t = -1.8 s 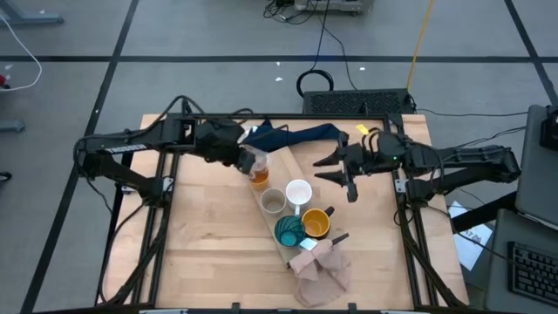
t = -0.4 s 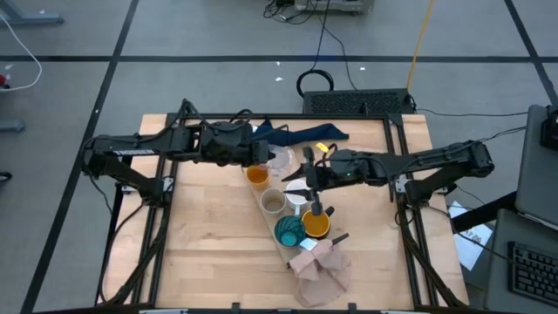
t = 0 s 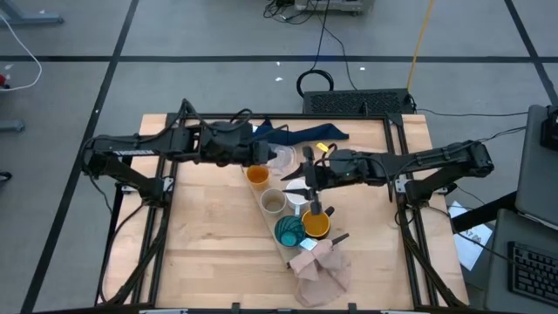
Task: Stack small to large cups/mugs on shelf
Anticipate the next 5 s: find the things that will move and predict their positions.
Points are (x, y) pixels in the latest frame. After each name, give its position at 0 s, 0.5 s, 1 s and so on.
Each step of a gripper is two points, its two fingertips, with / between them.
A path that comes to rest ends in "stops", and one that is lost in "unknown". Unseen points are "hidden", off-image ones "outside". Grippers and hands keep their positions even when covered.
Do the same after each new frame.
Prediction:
clear plastic mug: (282, 158) (282, 160) (281, 160) (281, 158) (281, 158) (282, 160) (283, 157) (290, 152) (307, 145) (317, 153) (318, 154)
robot's left gripper: (276, 155)/(276, 155) (276, 158)/(276, 158) (275, 157)/(275, 157) (276, 157)/(276, 157) (276, 158)/(276, 158) (277, 158)/(277, 158) (281, 152)/(281, 152) (282, 152)/(283, 152) (269, 147)/(269, 148) (260, 151)/(260, 152) (261, 153)/(261, 154)
robot's right gripper: (283, 190)/(282, 180) (282, 184)/(281, 174) (277, 187)/(277, 178) (276, 181)/(276, 172) (277, 179)/(277, 173) (277, 176)/(277, 176) (281, 174)/(281, 174) (280, 177)/(280, 177) (308, 159)/(308, 159) (336, 151)/(336, 151) (323, 163)/(323, 163)

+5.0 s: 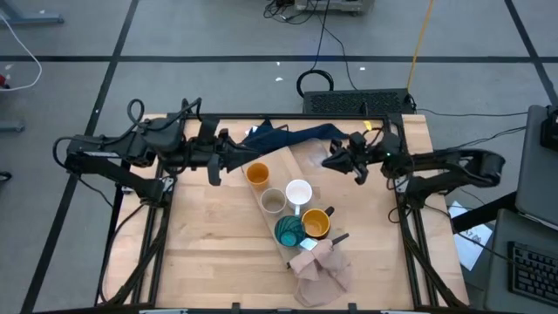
clear plastic mug: (318, 154) (306, 154) (296, 156) (289, 156) (285, 155) (284, 154) (288, 156) (294, 166) (299, 183) (301, 199) (299, 206)
robot's left gripper: (261, 153)/(261, 154) (260, 157)/(260, 158) (260, 159)/(260, 160) (260, 156)/(260, 157) (257, 148)/(257, 149) (262, 148)/(263, 149) (263, 149)/(263, 150) (265, 161)/(265, 162) (272, 179)/(272, 181) (272, 195)/(271, 202) (275, 197)/(273, 208)
robot's right gripper: (323, 163)/(323, 163) (314, 163)/(314, 163) (302, 165)/(302, 165) (296, 163)/(296, 163) (292, 163)/(292, 163) (291, 163)/(291, 163) (298, 161)/(298, 161) (307, 172)/(307, 172) (316, 184)/(316, 184) (315, 195)/(315, 195) (313, 195)/(313, 195)

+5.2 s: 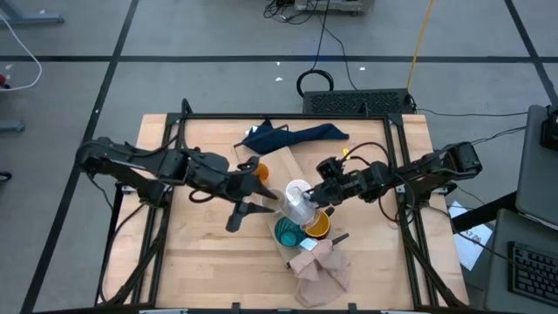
clear plastic mug: (299, 208) (298, 206) (298, 208) (295, 209) (292, 211) (289, 212) (290, 208) (290, 206) (287, 215) (284, 224) (284, 225)
robot's left gripper: (277, 199)/(274, 211) (282, 203)/(279, 215) (284, 210)/(283, 211) (282, 215)/(282, 215) (281, 219)/(281, 219) (278, 219)/(278, 219) (283, 202)/(283, 202) (281, 206)/(281, 206) (277, 213)/(277, 213) (274, 222)/(274, 222) (273, 224)/(273, 224)
robot's right gripper: (312, 197)/(312, 197) (309, 192)/(309, 192) (309, 195)/(309, 195) (309, 196)/(306, 197) (299, 190)/(294, 191) (300, 183)/(294, 182) (308, 183)/(304, 179) (307, 176)/(304, 173) (293, 190)/(289, 187) (293, 193)/(289, 191) (296, 197)/(292, 196)

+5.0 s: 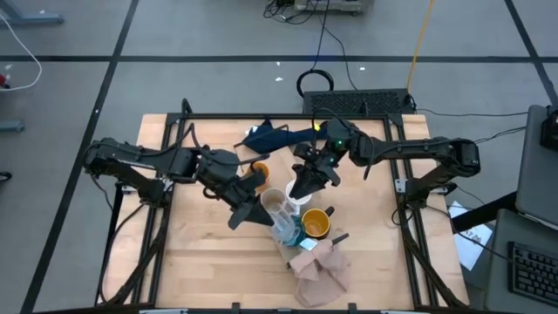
clear plastic mug: (284, 225) (284, 225) (283, 225) (283, 222) (283, 222) (283, 221) (284, 211) (273, 178) (280, 160) (287, 144) (290, 153)
robot's left gripper: (273, 224)/(273, 224) (273, 223)/(273, 223) (272, 224)/(272, 224) (273, 222)/(273, 222) (273, 221)/(273, 221) (275, 220)/(275, 221) (277, 205)/(277, 208) (263, 169)/(260, 172) (226, 136)/(223, 140) (226, 130)/(223, 134) (227, 127)/(225, 131)
robot's right gripper: (296, 197)/(292, 196) (292, 203)/(288, 202) (292, 202)/(288, 201) (292, 206)/(288, 205) (290, 205)/(288, 204) (290, 202)/(289, 202) (290, 194)/(290, 194) (284, 164)/(284, 163) (286, 152)/(286, 151) (300, 140)/(300, 139) (303, 150)/(303, 150)

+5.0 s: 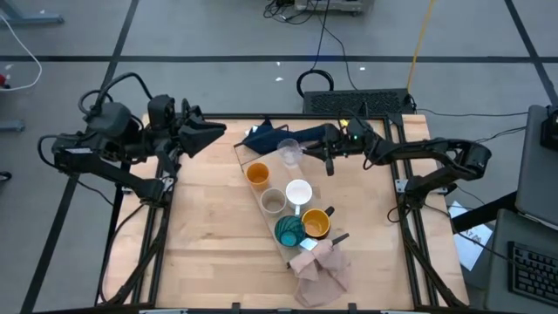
clear plastic mug: (290, 153) (285, 162) stops
robot's left gripper: (227, 127)/(225, 131) (227, 126)/(224, 130) (227, 127)/(225, 130) (227, 127)/(225, 131) (229, 130)/(228, 134) (230, 131)/(228, 135) (230, 131)/(229, 136) (235, 135)/(236, 140) (211, 140)/(211, 141) (202, 145)/(202, 147) (215, 163)/(215, 165)
robot's right gripper: (303, 150)/(303, 150) (297, 158)/(297, 158) (295, 161)/(295, 161) (296, 164)/(296, 163) (296, 165)/(296, 163) (296, 166)/(295, 161) (298, 162)/(298, 153) (324, 160)/(321, 152) (353, 155)/(353, 154) (358, 169)/(357, 168) (354, 184)/(353, 183)

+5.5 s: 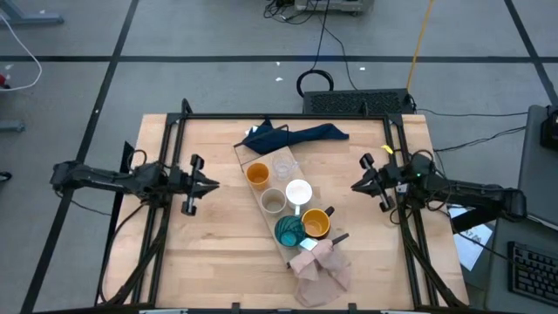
robot's left gripper: (220, 184)/(219, 186) (226, 176)/(226, 179) (226, 177)/(226, 179) (226, 177)/(226, 179) (216, 172)/(216, 174) (211, 170)/(211, 172) (219, 180)/(219, 183) stops
robot's right gripper: (350, 191)/(350, 190) (352, 190)/(351, 189) (352, 190)/(351, 189) (356, 192)/(356, 191) (371, 191)/(370, 190) (368, 193)/(367, 192) (356, 199)/(356, 197) stops

